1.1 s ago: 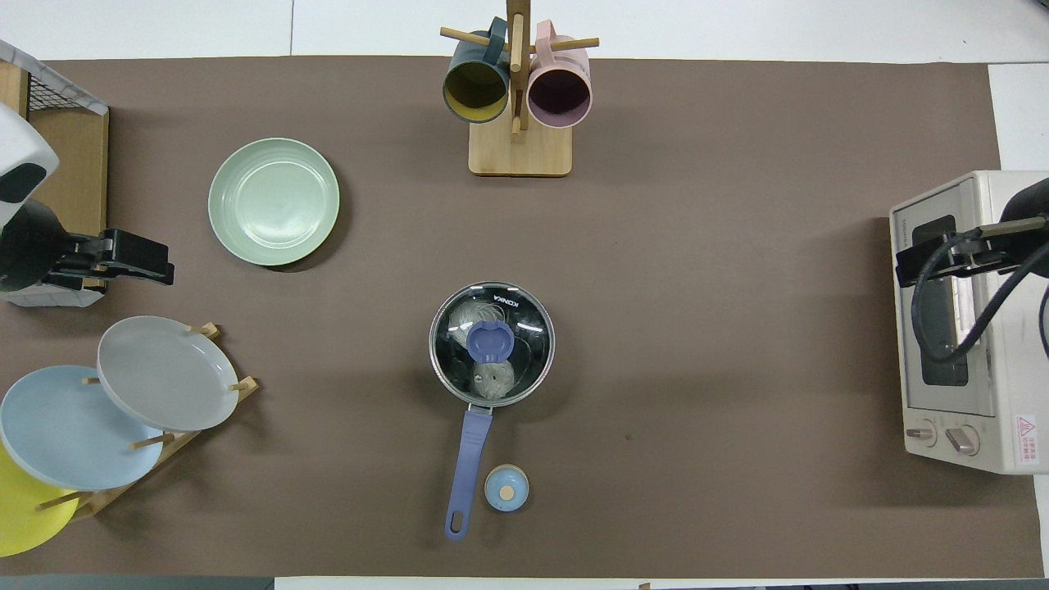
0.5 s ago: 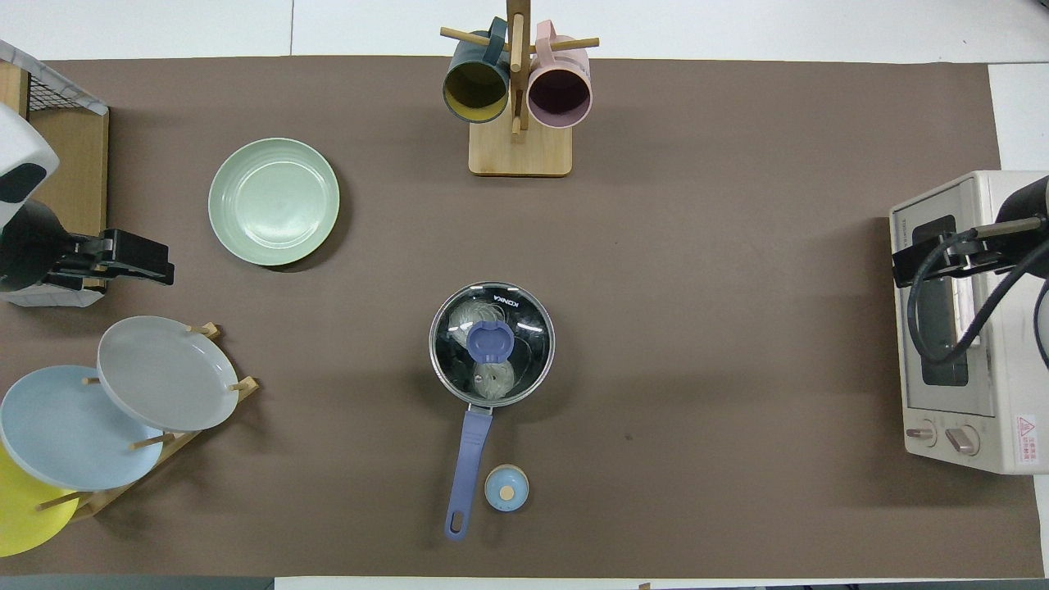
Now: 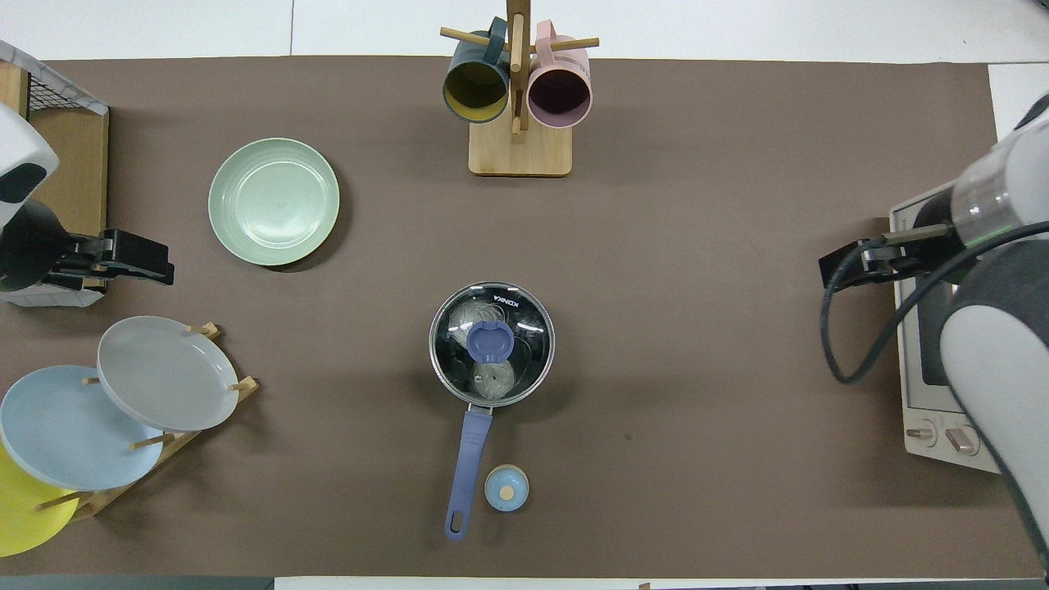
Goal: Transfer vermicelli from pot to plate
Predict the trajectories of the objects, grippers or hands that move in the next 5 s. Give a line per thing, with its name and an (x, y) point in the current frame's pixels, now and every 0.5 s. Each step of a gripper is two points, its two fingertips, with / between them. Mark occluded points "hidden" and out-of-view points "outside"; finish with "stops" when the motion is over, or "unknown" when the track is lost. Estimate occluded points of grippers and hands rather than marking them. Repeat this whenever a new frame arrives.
glass lid with blue knob: (492, 343) (492, 343) (492, 343) hidden hidden hidden hidden (596, 273) (674, 244) (720, 250) (729, 266)
robot's left gripper: (162, 272)/(75, 277) (162, 272)/(75, 277) (162, 272)/(75, 277) (162, 272)/(75, 277) (162, 272)/(75, 277) (162, 272)/(75, 278) (162, 272)/(75, 278) (166, 272)/(79, 277) (395, 292)/(317, 302) (511, 331)/(449, 340) (518, 329)/(459, 336)
robot's right gripper: (894, 269)/(805, 280) (692, 280)/(609, 285) (544, 312)/(471, 314) (525, 328)/(458, 332) (524, 331)/(463, 335) (516, 332)/(471, 335) (520, 323)/(474, 327) (625, 251)/(578, 262) (727, 215)/(683, 229) (756, 235)/(715, 248) (754, 248)/(716, 262)

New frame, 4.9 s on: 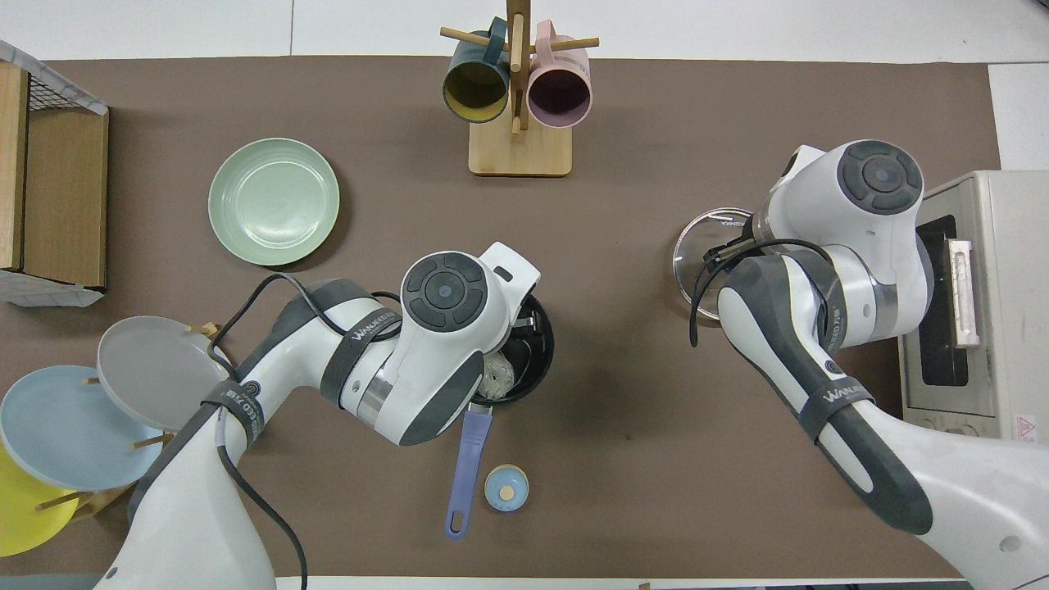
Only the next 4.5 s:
white vermicelli bundle: (485, 347) (486, 347) (477, 345) (422, 322) (306, 242) (267, 211) stops
robot's left gripper: (516, 328)/(456, 336) (515, 332)/(460, 335) (484, 324)/(476, 325) (389, 274)/(380, 275) (238, 188)/(230, 189) (254, 187)/(248, 189) (263, 187)/(235, 189) (188, 193)/(112, 203) (163, 264)/(78, 274) (171, 262)/(83, 270)
robot's right gripper: (755, 246)/(717, 259) (756, 250)/(718, 264) (771, 242)/(715, 263) (829, 226)/(762, 249) (924, 256)/(842, 281) (942, 268)/(859, 290) (969, 263)/(884, 281) (968, 257)/(883, 275) (959, 261)/(874, 279) (951, 261)/(869, 279)

